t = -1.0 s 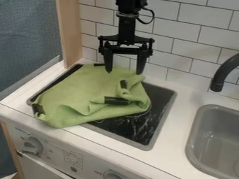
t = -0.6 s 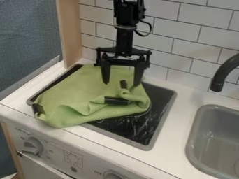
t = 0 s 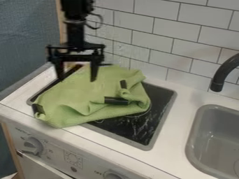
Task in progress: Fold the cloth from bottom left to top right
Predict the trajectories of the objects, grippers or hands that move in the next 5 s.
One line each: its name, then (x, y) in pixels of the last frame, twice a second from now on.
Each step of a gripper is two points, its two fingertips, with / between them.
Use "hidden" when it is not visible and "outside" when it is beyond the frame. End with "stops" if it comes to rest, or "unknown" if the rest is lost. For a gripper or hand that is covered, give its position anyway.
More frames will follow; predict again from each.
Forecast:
green cloth with black tape: (93, 96) (93, 96) (93, 96) (92, 96) (90, 96) (89, 96) (93, 95) (101, 92) (108, 90) (109, 91) (109, 92)
black robot gripper: (61, 81)/(93, 81) (41, 91)/(73, 93) (30, 104)/(63, 104) (28, 112)/(56, 111) (31, 117)/(51, 116) (37, 116)/(47, 115) (43, 104)/(53, 102) (56, 83)/(65, 81) (78, 72)/(86, 70) (107, 82)/(115, 80) (111, 89)/(124, 87)

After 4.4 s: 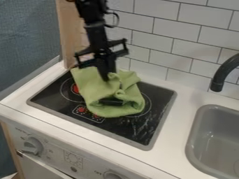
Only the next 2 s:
black robot gripper: (106, 81)/(114, 79) (110, 88)/(123, 85) (115, 95)/(132, 92) (113, 96)/(140, 91) (112, 83)/(141, 78)

